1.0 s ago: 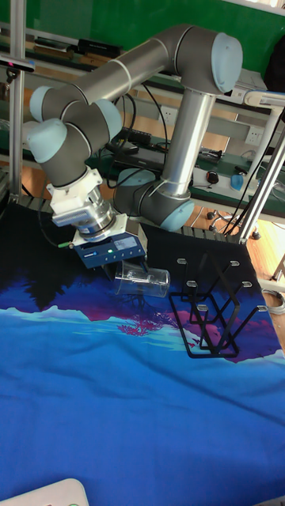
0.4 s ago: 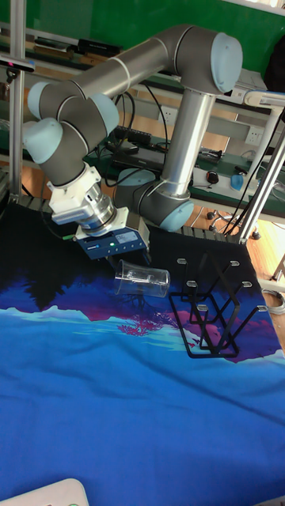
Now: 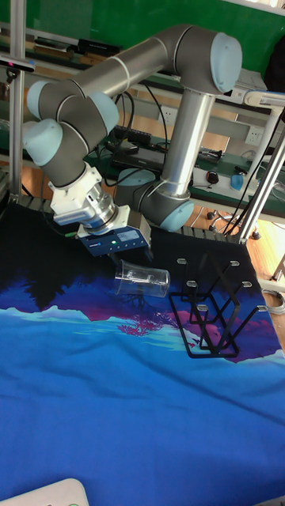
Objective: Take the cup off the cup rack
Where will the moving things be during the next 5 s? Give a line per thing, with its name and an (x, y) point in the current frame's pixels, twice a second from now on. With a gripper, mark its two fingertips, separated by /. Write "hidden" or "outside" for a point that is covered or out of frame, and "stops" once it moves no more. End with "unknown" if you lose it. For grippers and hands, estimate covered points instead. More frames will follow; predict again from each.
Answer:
clear plastic cup: (142, 280) (146, 279) (150, 279) (158, 278) (165, 277) (170, 277) (172, 277) stops
black metal cup rack: (215, 310) (215, 310) (215, 310) (216, 311) (217, 311) (220, 312) stops
robot gripper: (120, 268)/(152, 261) (129, 264)/(161, 255) (138, 261)/(170, 253) (158, 262)/(192, 255) (178, 262)/(214, 257) (185, 263)/(221, 259) (189, 262)/(226, 259) (194, 261)/(230, 257) (191, 260)/(227, 258) (182, 260)/(218, 261) (178, 262)/(214, 263)

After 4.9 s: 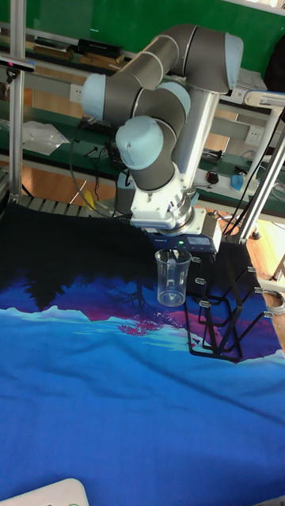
clear plastic cup: (172, 277) (174, 280) (175, 282) (176, 284) (178, 286) (179, 288) (178, 287) stops
robot gripper: (177, 260)/(213, 262) (181, 269)/(217, 269) (184, 277)/(222, 276) (186, 282)/(224, 279) (188, 278)/(225, 276) (189, 275)/(226, 273) (180, 265)/(218, 264) (171, 254)/(210, 255) (142, 251)/(181, 254) (109, 250)/(148, 254) (89, 256)/(131, 260)

